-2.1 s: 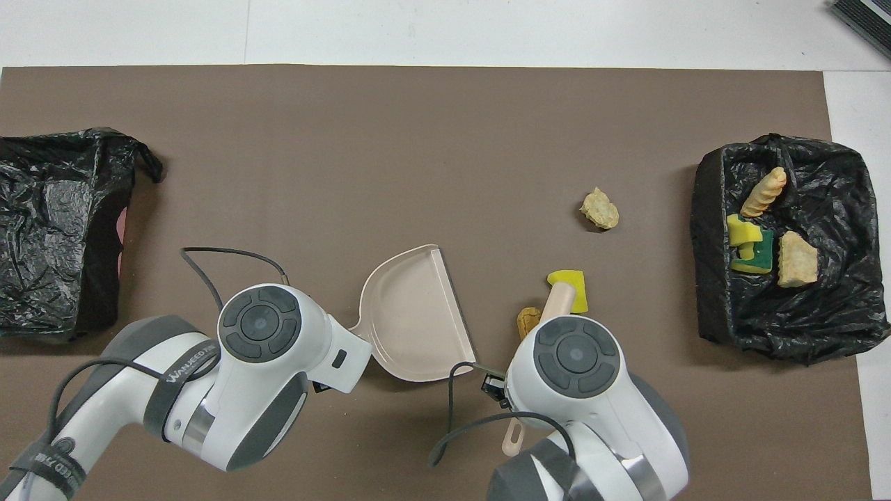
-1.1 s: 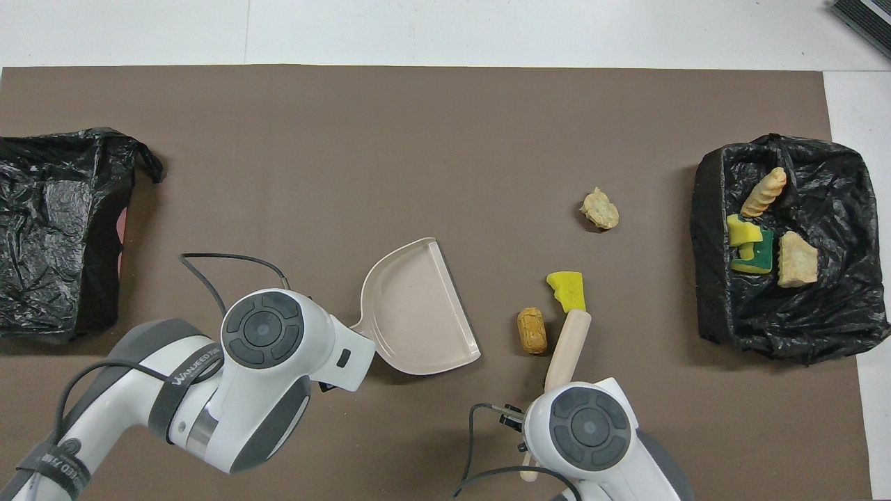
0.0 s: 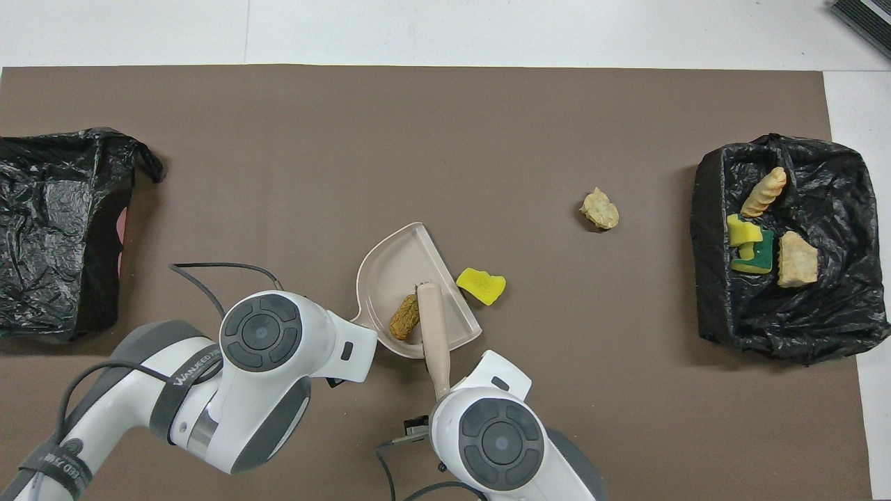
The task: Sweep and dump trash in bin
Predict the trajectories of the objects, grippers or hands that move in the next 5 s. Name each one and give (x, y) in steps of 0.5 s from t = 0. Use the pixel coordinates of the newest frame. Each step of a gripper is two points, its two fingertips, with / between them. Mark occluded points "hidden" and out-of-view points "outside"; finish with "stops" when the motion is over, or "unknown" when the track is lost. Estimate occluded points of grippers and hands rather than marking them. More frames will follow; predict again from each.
beige dustpan: (401, 299) (400, 297) (399, 295) (401, 294) (401, 295) (401, 297) (396, 296) (390, 294) (351, 267) (274, 226) (214, 218)
beige hand brush: (439, 369) (510, 282) (578, 215) (627, 199) (576, 241) (514, 289) (489, 308) (472, 321) (481, 344) (426, 396) (405, 410)
brown oblong nugget: (405, 316) (406, 313) (406, 309) (407, 308) (409, 309) (409, 311) (403, 309) (396, 306) (356, 279) (287, 233) (228, 224)
yellow and green sponge: (480, 285) (480, 285) (481, 284) (483, 284) (474, 289) (464, 294) (448, 299) (431, 304) (389, 272) (321, 215) (263, 202)
croissant piece: (599, 209) (599, 209) (599, 209) (599, 209) (539, 233) (473, 261) (447, 271) (431, 278) (385, 244) (310, 188) (250, 175)
robot's left gripper: (333, 349)/(325, 333) (333, 349)/(325, 333) (335, 347)/(325, 332) (341, 351)/(331, 336) (341, 351)/(331, 336) (340, 353)/(330, 338) (340, 353)/(330, 339) (335, 353)/(324, 339) (304, 334)/(290, 324) (240, 301)/(221, 295) (98, 303)/(76, 299)
robot's right gripper: (460, 411)/(444, 415) (532, 324)/(517, 328) (614, 241)/(598, 246) (678, 237)/(664, 243) (648, 267)/(634, 274) (543, 317)/(530, 323) (502, 355)/(487, 360) (498, 363)/(483, 369) (514, 395)/(497, 400) (436, 456)/(419, 457) (412, 467)/(397, 468)

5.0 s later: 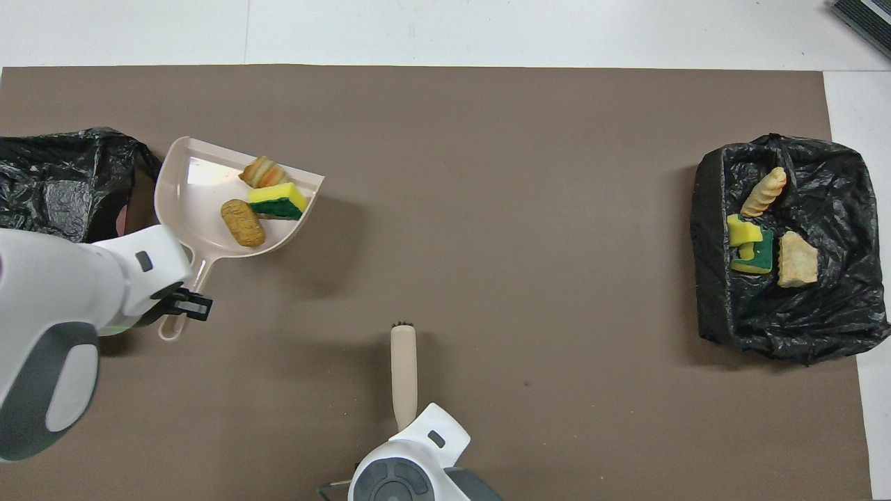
beige dustpan: (227, 217) (73, 229) (14, 270) (3, 298) (5, 257) (8, 195) (82, 170) (216, 180) (344, 191) (387, 183) (397, 192)
brown oblong nugget: (242, 223) (66, 238) hidden (33, 291) (28, 298) (21, 308) (20, 310) (20, 310) hidden (20, 310) (20, 310)
yellow and green sponge: (277, 200) (107, 214) (24, 262) (35, 267) (43, 264) (43, 264) (43, 264) (43, 264) hidden (43, 264) (43, 264)
croissant piece: (263, 174) (99, 186) (31, 229) (57, 233) (70, 231) (70, 231) (70, 231) (70, 231) hidden (70, 231) (70, 231)
robot's left gripper: (112, 300)/(90, 296) outside outside outside outside outside outside (254, 276)/(236, 269) (373, 260)/(356, 258) (390, 245)/(373, 245) (399, 252)/(382, 253)
robot's right gripper: (412, 467)/(397, 468) (412, 465)/(396, 466) (416, 461)/(384, 463) (429, 422)/(374, 420) (555, 372)/(488, 365) (675, 294)/(607, 293) (739, 247)/(662, 245) (781, 229)/(697, 226) (797, 230)/(714, 226) (796, 235)/(715, 236) (793, 243)/(712, 245)

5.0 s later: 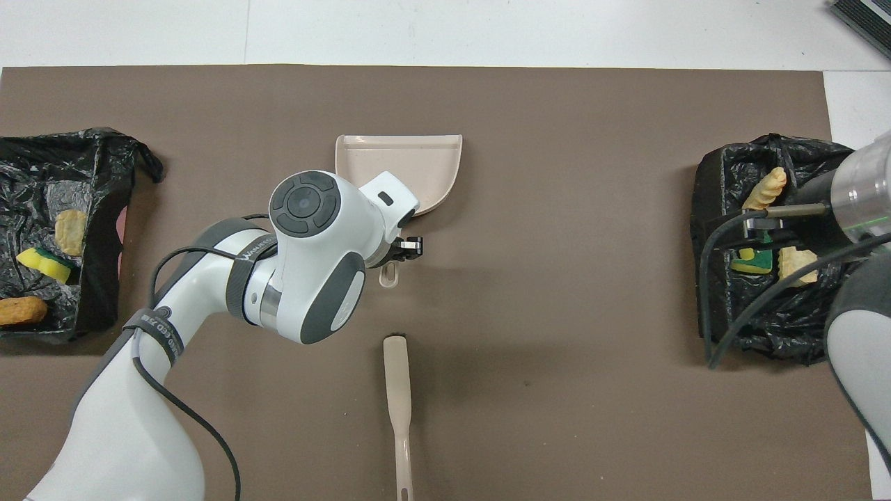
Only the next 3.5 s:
robot's left gripper: (400, 253)/(383, 254) (401, 242)/(352, 250) (339, 212)/(283, 220) (206, 215)/(143, 217) (117, 234)/(47, 231) (49, 260)/outside (46, 261)/outside (45, 261)/outside

